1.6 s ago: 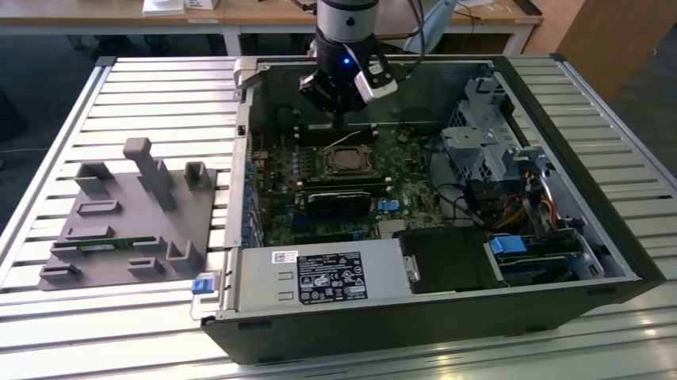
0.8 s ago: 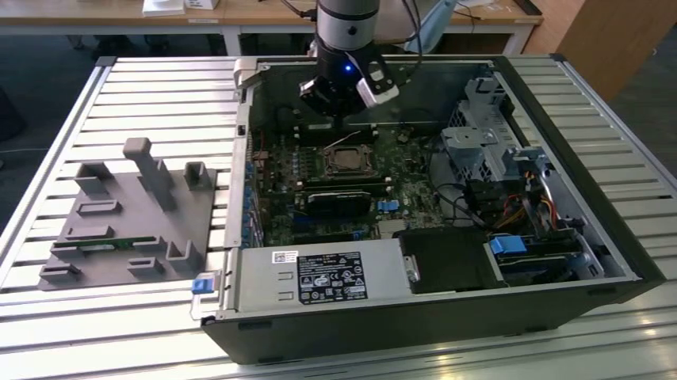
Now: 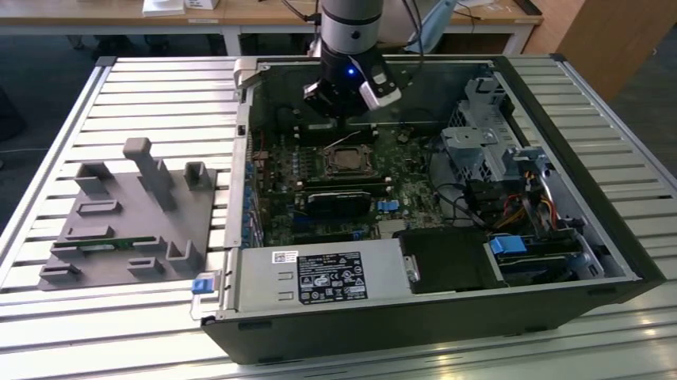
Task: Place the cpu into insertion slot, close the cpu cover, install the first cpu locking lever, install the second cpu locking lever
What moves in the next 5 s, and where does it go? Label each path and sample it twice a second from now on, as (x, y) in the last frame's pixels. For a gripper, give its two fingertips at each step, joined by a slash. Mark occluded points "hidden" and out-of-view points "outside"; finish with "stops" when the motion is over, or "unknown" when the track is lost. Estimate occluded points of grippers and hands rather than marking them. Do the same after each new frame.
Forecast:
gripper: (339, 134)/(339, 134) (341, 136)/(340, 136) (342, 137)/(342, 137) (344, 137)/(344, 137) (346, 137)/(345, 137) (347, 137)/(347, 137) (350, 138)/(350, 138) (352, 139)/(351, 139) stops

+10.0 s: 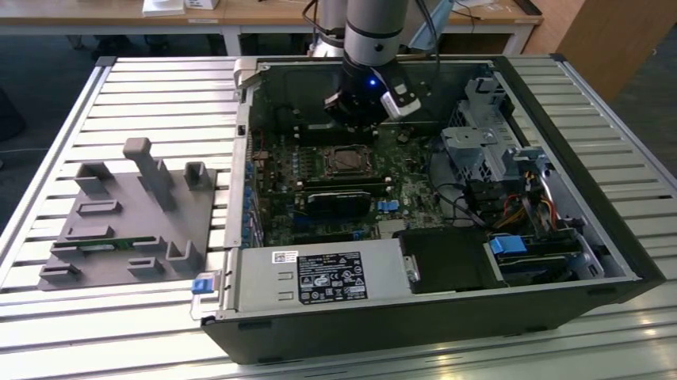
gripper: (356, 144)/(356, 144) (356, 144)/(356, 144) (357, 144)/(356, 144) (357, 146)/(357, 146) (357, 147)/(357, 147) (358, 149)/(358, 149) (359, 153)/(358, 153) (359, 157)/(359, 157) stops

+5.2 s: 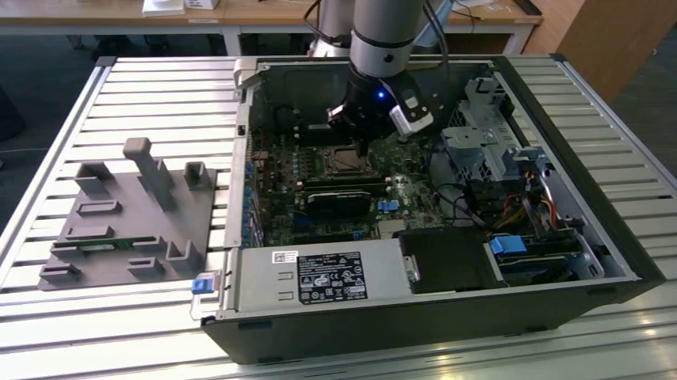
gripper: (361, 157)/(361, 157) (362, 157)/(361, 157) (362, 162)/(362, 162) (363, 168)/(363, 168) (359, 169)/(359, 169) (351, 170)/(350, 170) (346, 174)/(345, 174) (341, 176)/(341, 176) stops

